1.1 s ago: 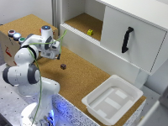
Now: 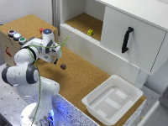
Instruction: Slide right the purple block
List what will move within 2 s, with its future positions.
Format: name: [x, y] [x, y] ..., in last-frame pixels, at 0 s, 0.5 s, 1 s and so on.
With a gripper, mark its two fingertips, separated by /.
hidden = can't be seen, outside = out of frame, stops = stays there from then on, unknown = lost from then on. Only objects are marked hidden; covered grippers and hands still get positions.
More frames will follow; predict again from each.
gripper: [56, 58]/[48, 55] [55, 60]/[48, 56] [58, 61]/[50, 57] [60, 61]/[53, 57] [62, 62]/[55, 58]

